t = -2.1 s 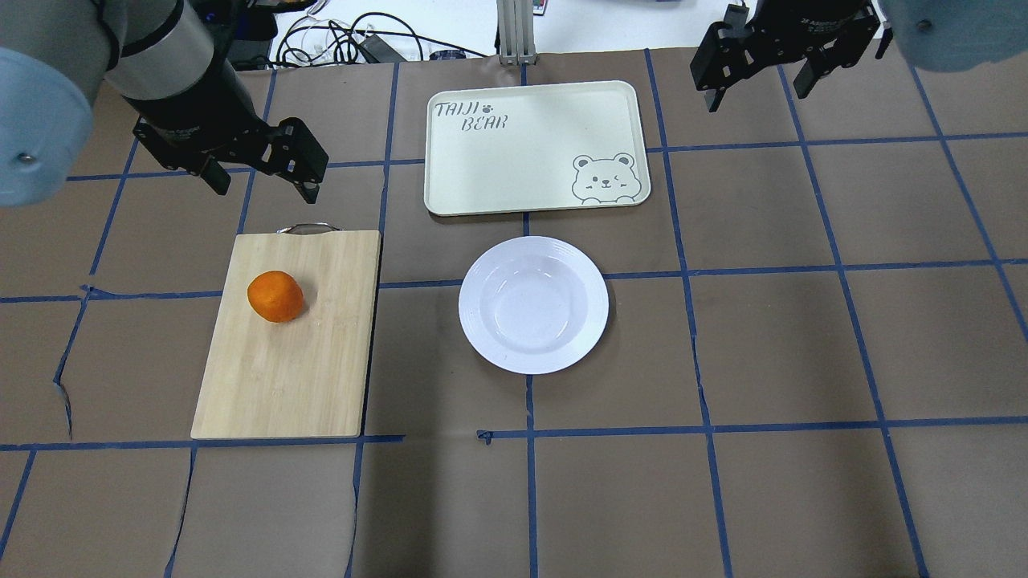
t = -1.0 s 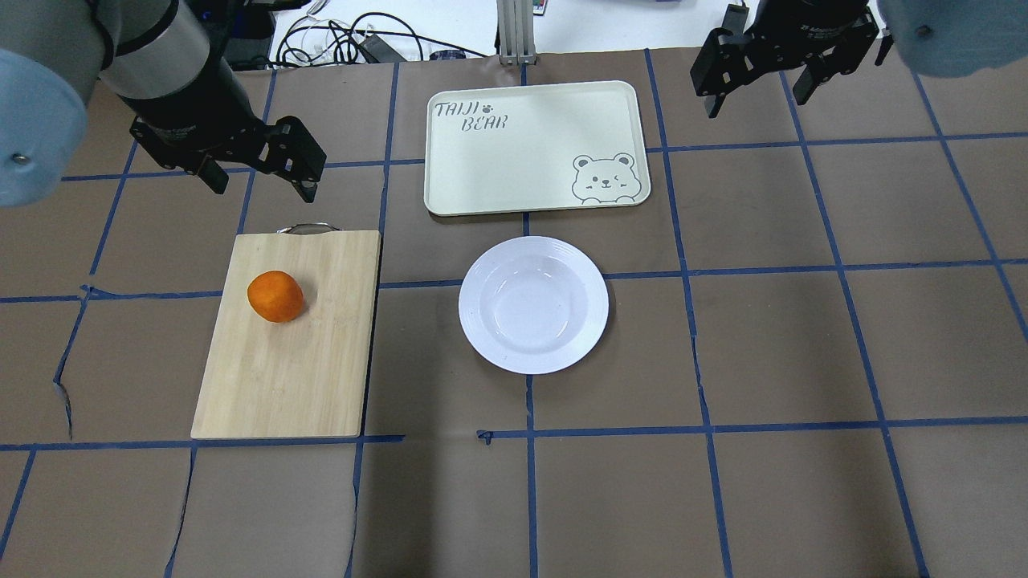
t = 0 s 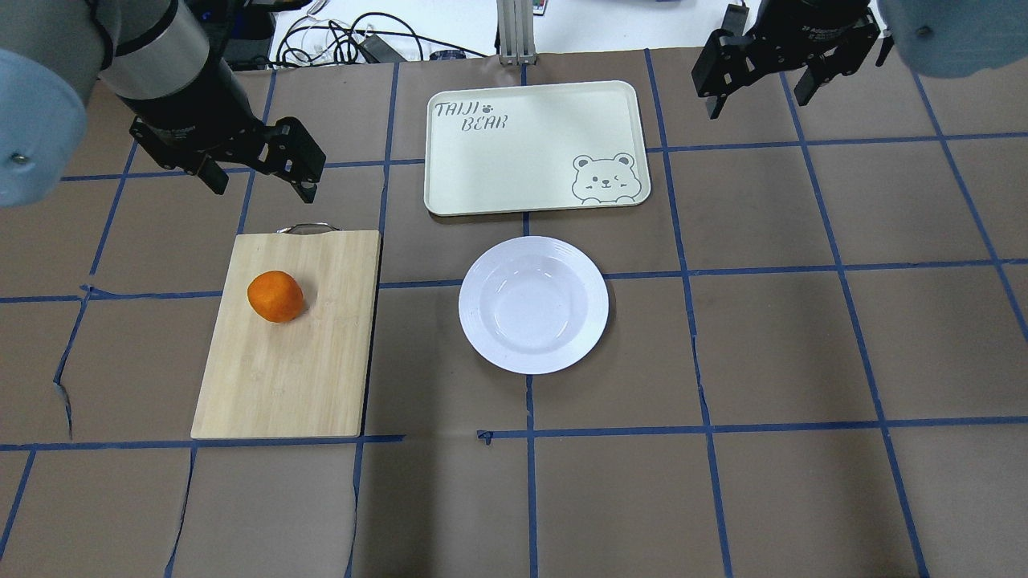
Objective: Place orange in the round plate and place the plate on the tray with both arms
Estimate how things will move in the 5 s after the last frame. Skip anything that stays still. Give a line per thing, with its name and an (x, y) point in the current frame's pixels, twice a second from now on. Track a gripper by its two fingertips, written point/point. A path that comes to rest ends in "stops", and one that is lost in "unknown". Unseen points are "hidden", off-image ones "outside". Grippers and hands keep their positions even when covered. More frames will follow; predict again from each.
orange: (275, 295) (275, 295) (275, 295) (275, 295) (275, 295) (275, 295) (289, 282) (335, 276) (431, 290) (530, 308) (533, 307)
robot's left gripper: (226, 186)/(308, 194) (223, 193)/(303, 199) (235, 239)/(306, 242) (249, 276)/(310, 279) (243, 289)/(300, 294) (252, 290)/(303, 298) (261, 280)/(304, 286) (341, 275)/(387, 274) (457, 300)/(504, 294) (512, 313)/(557, 301) (488, 295)/(546, 282)

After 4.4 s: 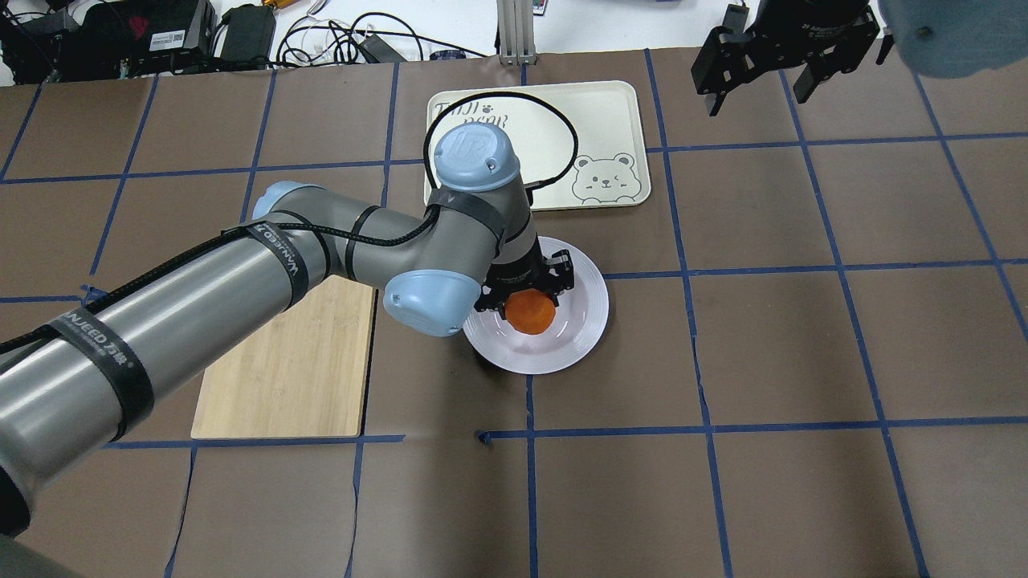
robot's left gripper: (510, 312)/(555, 300) (497, 301)/(553, 288) (428, 263)/(491, 255) (346, 231)/(422, 226) (324, 204)/(406, 198) (309, 192)/(393, 190) (298, 191)/(381, 188) stops
robot's right gripper: (715, 108)/(798, 97) (715, 109)/(798, 98) (715, 109)/(798, 98) (715, 115)/(796, 104) (676, 154)/(747, 150) (635, 249)/(694, 254) (589, 289)/(639, 301) (570, 299)/(619, 313) (570, 306)/(618, 320) (570, 312)/(616, 326) (570, 313)/(607, 323)

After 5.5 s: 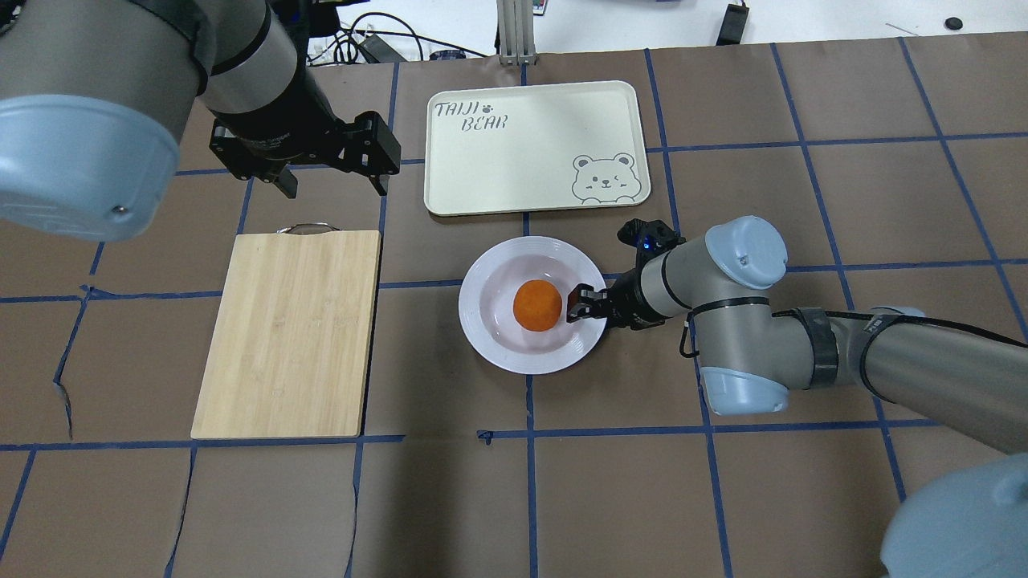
orange: (538, 305) (541, 308) (540, 307) (537, 305) (533, 294) (529, 269) (526, 200) (524, 126) (525, 142) stops
white round plate: (533, 305) (536, 307) (537, 306) (535, 304) (531, 294) (525, 271) (522, 201) (521, 126) (523, 142) stops
robot's right gripper: (573, 318)/(596, 324) (579, 322)/(586, 323) (581, 317)/(586, 319) (579, 316)/(583, 317) (576, 312)/(579, 313) (569, 274)/(572, 276) (565, 169)/(568, 171) (562, 140)/(564, 142) (562, 156)/(565, 158) (572, 144)/(585, 153) (618, 114)/(667, 137)

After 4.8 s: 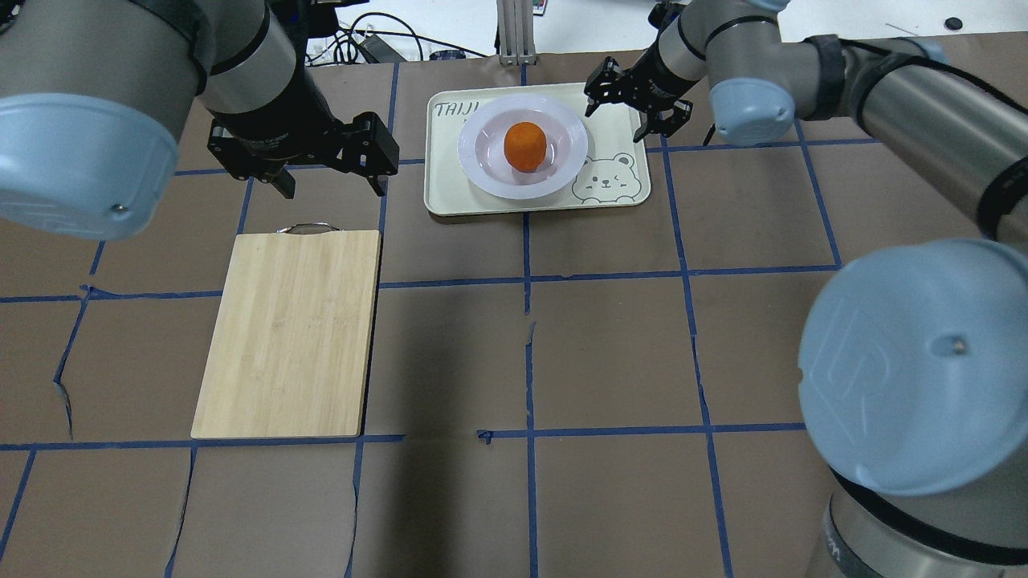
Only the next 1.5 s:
robot's right gripper: (594, 114)/(637, 137) (674, 118)/(743, 131) (729, 140)/(815, 135) (732, 129)/(823, 123)

